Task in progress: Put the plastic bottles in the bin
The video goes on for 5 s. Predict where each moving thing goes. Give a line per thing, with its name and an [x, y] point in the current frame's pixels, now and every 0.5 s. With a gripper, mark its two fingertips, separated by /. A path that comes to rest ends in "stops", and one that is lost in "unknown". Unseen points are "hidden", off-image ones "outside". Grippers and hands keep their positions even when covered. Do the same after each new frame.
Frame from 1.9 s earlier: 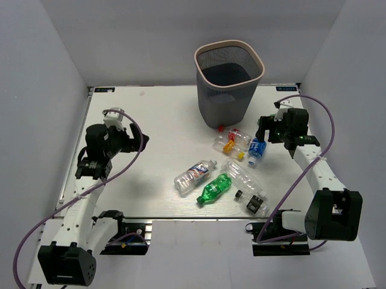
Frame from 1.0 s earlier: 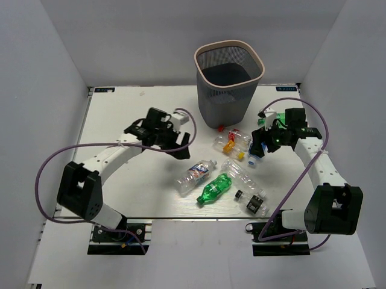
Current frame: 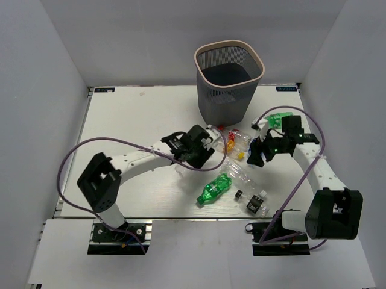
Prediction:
clear bottle with blue and orange label: [194, 161] [214, 57] [215, 57] [221, 88] hidden [223, 97] [223, 97] [223, 97] [223, 97] hidden hidden
clear unlabelled bottle: [242, 177] [242, 177] [242, 177] [246, 176] [236, 128] [226, 52] [211, 54] hidden hidden hidden hidden
green bottle: [215, 188] [215, 188] [215, 188] [215, 188] [215, 188] [215, 189] [214, 187] [230, 140] [238, 66] hidden hidden
blue-label bottle: [258, 145] [258, 145] [258, 145] [258, 145] [258, 145] [258, 145] [258, 145] [258, 145] [259, 145] [261, 144] [267, 131]
robot's left gripper: [193, 156]/[202, 164] [209, 54]/[223, 61] [204, 51]/[224, 52] [188, 77]/[209, 85] [193, 160]/[205, 174] [210, 167]/[219, 183] [213, 179]/[221, 191] [228, 143]/[235, 152] [229, 49]/[242, 54] [209, 49]/[231, 52] [209, 112]/[228, 124]
robot's right gripper: [247, 161]/[254, 151] [237, 174]/[243, 161] [237, 175]/[245, 162] [237, 177]/[242, 169] [231, 142]/[236, 130] [215, 44]/[225, 33] [222, 56]/[240, 47] [269, 113]/[272, 112] [256, 141]/[269, 142] [254, 145]/[268, 149] [259, 144]/[270, 146]

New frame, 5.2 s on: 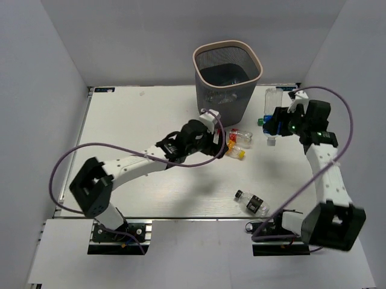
blue-label bottle: [272, 116] [261, 67] [222, 74] [227, 96] [227, 96] hidden hidden hidden hidden hidden [216, 99]
orange-label bottle with yellow cap: [229, 148] [229, 148] [229, 148] [228, 147] [222, 150] [226, 132] [229, 113] [233, 95] stops
red-label bottle with red cap: [236, 135] [236, 135] [237, 135] [242, 134] [241, 134] [239, 134] [237, 134] [235, 134] [228, 117] [220, 100] [213, 83]
grey mesh bin: [227, 84] [227, 84] [227, 84] [227, 84] [226, 84] [224, 85] [221, 85] stops
robot's left gripper: [210, 140]/[227, 148] [219, 148]/[234, 142] [217, 147]/[230, 136] [218, 148]/[232, 138] [211, 153]/[223, 149] [220, 83]/[235, 85] [219, 56]/[241, 53] [208, 86]/[229, 94] [196, 115]/[215, 128] [209, 154]/[221, 171] [237, 164]/[240, 186]
robot's right gripper: [264, 125]/[276, 124] [255, 69]/[266, 63] [229, 45]/[243, 41] [250, 92]/[266, 86] [255, 122]/[268, 116] [250, 141]/[256, 128] [247, 145]/[253, 131] [241, 139]/[244, 131] [252, 145]/[255, 134] [247, 75]/[255, 60] [229, 72]/[240, 61]

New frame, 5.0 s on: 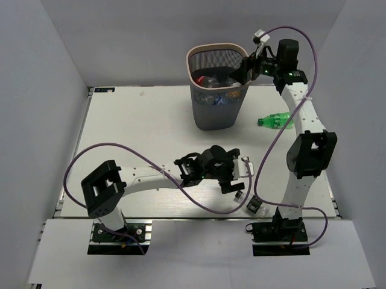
black-label bottle with black cap: [252, 203] [252, 203] [250, 186] [245, 158] [238, 117] [230, 75] [230, 80] [228, 84] stops
green bottle: [277, 120] [277, 120] [277, 120] [277, 120] [277, 120] [277, 120] [277, 120] [277, 120] [273, 124] [269, 127] [252, 116]
robot's left gripper: [239, 165]/[241, 187] [256, 185]/[250, 207] [256, 188]/[249, 208] [243, 183]/[243, 190] [233, 102]/[239, 107] [222, 64]/[230, 67] [202, 63]/[224, 69] [159, 131]/[179, 134] [163, 153]/[182, 152] [170, 152]/[189, 152] [177, 151]/[195, 153]
robot's right gripper: [230, 74]/[241, 63] [275, 81]/[290, 74] [275, 108]/[290, 102] [283, 116]/[291, 115] [286, 106]/[297, 107] [283, 110]/[292, 108] [290, 122]/[301, 108] [288, 123]/[293, 107] [281, 130]/[281, 114] [276, 140]/[274, 130] [263, 85]/[270, 68]

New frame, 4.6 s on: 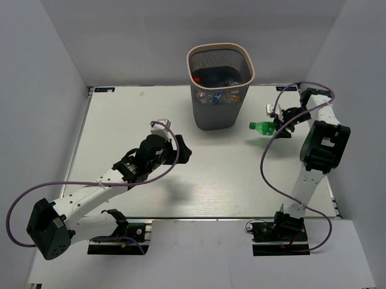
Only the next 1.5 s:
green bottle: [268, 128] [248, 112] [228, 96] [210, 81]
robot's right gripper: [274, 137]/[273, 126] [255, 78]/[262, 61] [221, 56]/[230, 43] [247, 66]/[265, 57]

